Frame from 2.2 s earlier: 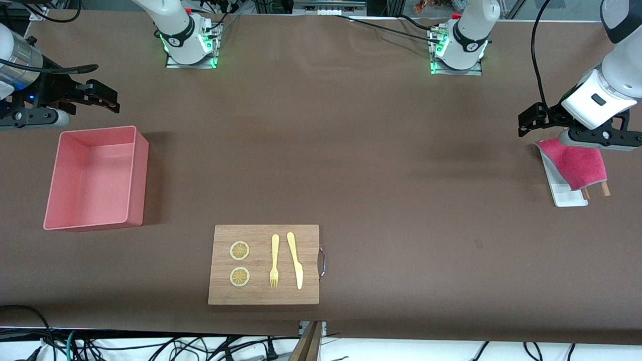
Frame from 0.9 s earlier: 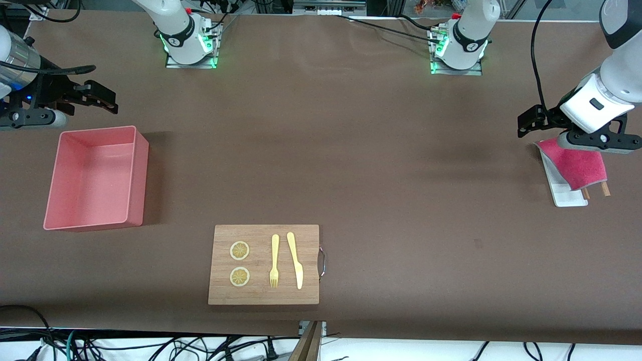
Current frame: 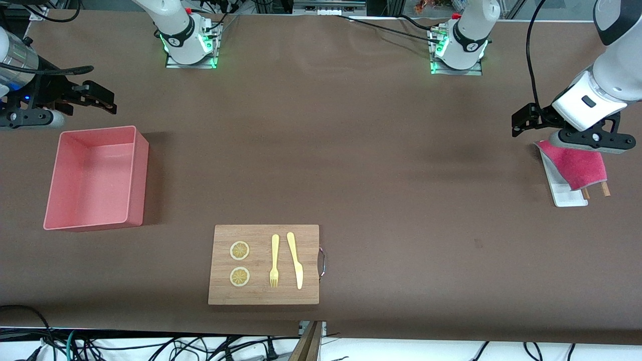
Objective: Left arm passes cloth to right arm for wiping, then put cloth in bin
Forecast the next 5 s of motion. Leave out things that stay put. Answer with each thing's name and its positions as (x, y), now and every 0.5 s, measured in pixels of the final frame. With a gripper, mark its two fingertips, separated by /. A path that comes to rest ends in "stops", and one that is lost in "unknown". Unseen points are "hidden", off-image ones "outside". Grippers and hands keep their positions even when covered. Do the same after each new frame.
pink cloth: (573, 161) (573, 161) (573, 161) (572, 160) (571, 159) (571, 158) (571, 158) (570, 158) (564, 167) (526, 179) (451, 175)
robot's left gripper: (515, 133)/(554, 138) (516, 133)/(555, 137) (515, 123)/(552, 130) (541, 144)/(575, 158) (566, 169)/(592, 191) (576, 170)/(597, 191) (576, 170)/(594, 189) (582, 175)/(587, 181) (582, 174)/(583, 174) (552, 169)/(552, 170) (468, 163)/(468, 164)
robot's right gripper: (73, 111)/(113, 110) (73, 111)/(113, 110) (73, 111)/(113, 110) (73, 112)/(113, 110) (73, 112)/(113, 110) (73, 112)/(113, 111) (73, 113)/(113, 111) (71, 113)/(111, 112) (70, 113)/(110, 112) (72, 114)/(112, 114) (91, 132)/(128, 124)

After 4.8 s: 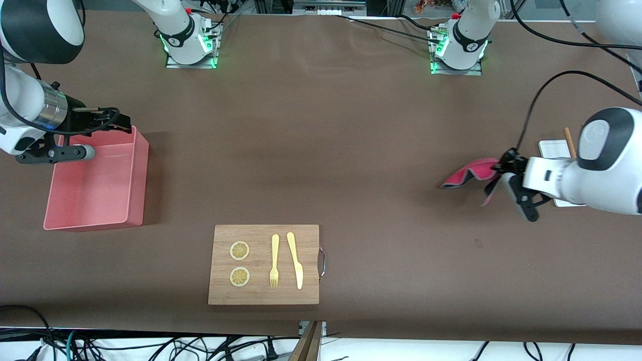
pink cloth: (475, 175) (412, 173) (360, 168) (333, 160) (314, 148) (306, 142) (306, 142) (306, 143) (290, 148) (230, 162) (185, 174)
robot's left gripper: (497, 167)/(497, 168) (418, 167)/(419, 168) (370, 159)/(370, 160) (344, 145)/(344, 146) (322, 127)/(322, 128) (315, 122)/(315, 123) (315, 122)/(315, 123) (314, 123)/(314, 124) (313, 121)/(312, 128) (343, 122)/(340, 151) (408, 153)/(408, 184)
robot's right gripper: (91, 132)/(127, 129) (102, 116)/(139, 103) (165, 115)/(187, 87) (214, 137)/(224, 104) (263, 151)/(271, 120) (284, 145)/(291, 113) (298, 146)/(305, 116) (303, 140)/(306, 128) (284, 143)/(285, 142) (235, 142)/(236, 141) (172, 158)/(173, 157)

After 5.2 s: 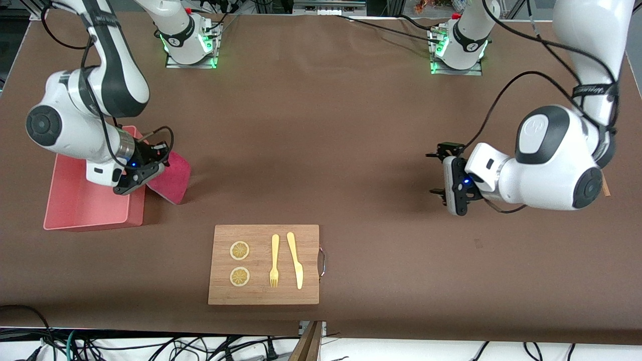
pink cloth: (171, 178) (180, 184) (208, 186) (265, 184) (306, 174) (269, 174) (214, 185) (175, 190) (122, 169) (71, 148) (95, 158)
robot's left gripper: (427, 156)/(431, 188) (458, 161)/(470, 194) (491, 149)/(523, 168) (504, 139)/(543, 144) (511, 131)/(550, 134) stops
robot's right gripper: (165, 164)/(166, 164) (169, 175)/(170, 175) (214, 174)/(214, 174) (281, 167)/(282, 167) (315, 160)/(316, 160) (263, 162)/(263, 162) (195, 178)/(196, 178) (151, 181)/(152, 181) (111, 155)/(112, 154) (52, 128)/(52, 128) (76, 143)/(76, 142)

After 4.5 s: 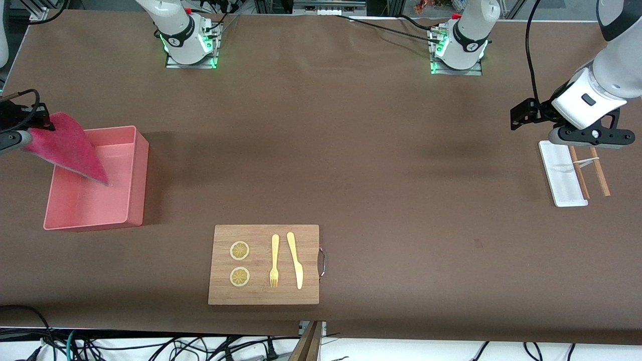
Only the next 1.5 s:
pink cloth: (67, 146) (97, 159) (108, 166) (116, 171)
robot's right gripper: (51, 128)/(52, 127) (77, 144)/(78, 144) (76, 159)/(94, 152) (60, 132)/(95, 126)

